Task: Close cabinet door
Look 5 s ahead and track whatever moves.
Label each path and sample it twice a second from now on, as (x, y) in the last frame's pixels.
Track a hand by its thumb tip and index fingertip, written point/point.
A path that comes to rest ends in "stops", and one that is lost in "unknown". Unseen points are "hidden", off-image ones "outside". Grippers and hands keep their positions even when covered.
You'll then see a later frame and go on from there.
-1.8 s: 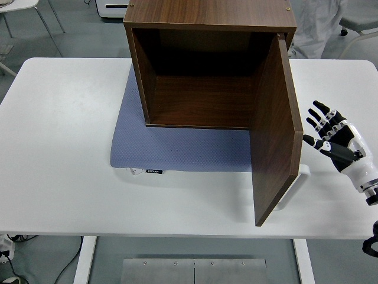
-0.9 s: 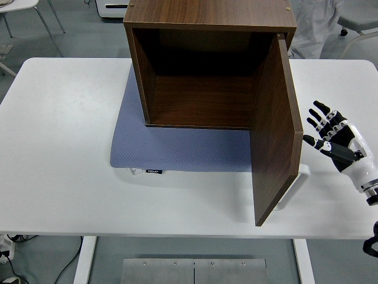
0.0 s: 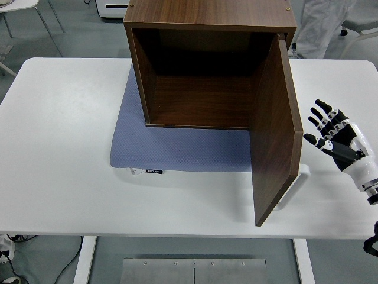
black and white robot hand: (304, 135)/(317, 101) (306, 134)/(318, 99) (309, 134)/(321, 99) (311, 135)/(324, 101) (317, 137)/(329, 102) (325, 140)/(335, 99) (327, 148)/(335, 102) (325, 162)/(332, 115) (313, 184)/(317, 133) (299, 199)/(301, 143) (285, 210)/(284, 150)

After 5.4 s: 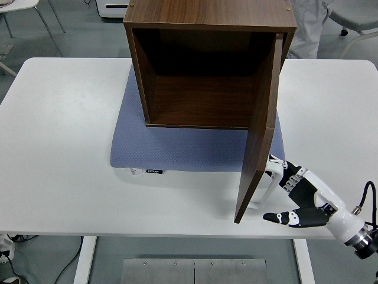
wooden cabinet door with white handle: (262, 132) (247, 127) (238, 121) (231, 115) (224, 109) (217, 103) (214, 99) (210, 93) (209, 89) (208, 85) (207, 81)
black and white robot hand: (264, 217)/(263, 151) (248, 213)/(246, 147) (239, 205)/(237, 139) (229, 197)/(229, 131) (217, 189)/(220, 122) (198, 185)/(202, 121) (189, 180)/(195, 115) (176, 169)/(183, 105) (167, 162)/(176, 103) (165, 150)/(175, 96) (163, 137)/(173, 84)

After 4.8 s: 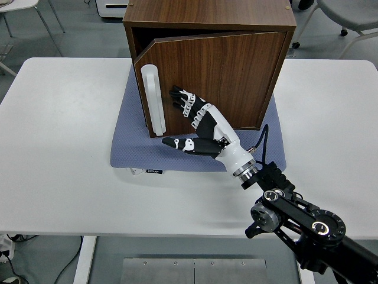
black and white robot hand: (163, 140)/(173, 87) (162, 132)/(172, 80) (175, 113)/(183, 74) (169, 125)/(176, 81) (178, 139)/(187, 86) (220, 151)/(229, 105) (250, 154)/(259, 105) (285, 143)/(298, 97) (304, 125)/(319, 85) (309, 118)/(325, 82) (307, 115)/(324, 83)

